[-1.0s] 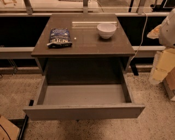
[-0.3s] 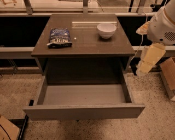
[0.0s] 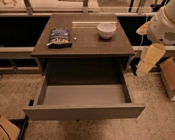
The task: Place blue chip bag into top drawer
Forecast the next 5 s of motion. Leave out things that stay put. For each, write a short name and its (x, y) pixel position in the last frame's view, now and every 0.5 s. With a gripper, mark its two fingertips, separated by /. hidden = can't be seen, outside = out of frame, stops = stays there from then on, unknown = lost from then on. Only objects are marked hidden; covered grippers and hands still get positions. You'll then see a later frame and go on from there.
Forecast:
robot gripper with tan fingers: (140, 74)/(137, 32) (119, 69)/(118, 29) (94, 58)/(93, 22) (92, 60)/(94, 24) (87, 58)/(93, 25) (81, 54)/(91, 25) (78, 51)/(89, 26) (73, 50)/(86, 27) (66, 45)/(80, 27) (59, 47)/(72, 29) (52, 51)/(65, 34)

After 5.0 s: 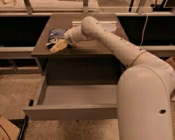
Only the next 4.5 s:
blue chip bag: (59, 38) (57, 38) (55, 38) (55, 37) (58, 37) (65, 45) (80, 68) (85, 81) (86, 87) (85, 85)
robot gripper with tan fingers: (52, 51)/(65, 34) (54, 48)/(62, 35) (56, 44)/(60, 37) (58, 42)/(60, 38) (62, 41)/(64, 37) (70, 48)/(71, 44) (86, 69)/(87, 64) (91, 82)/(91, 77) (91, 87)/(92, 83) (90, 86)/(90, 82)

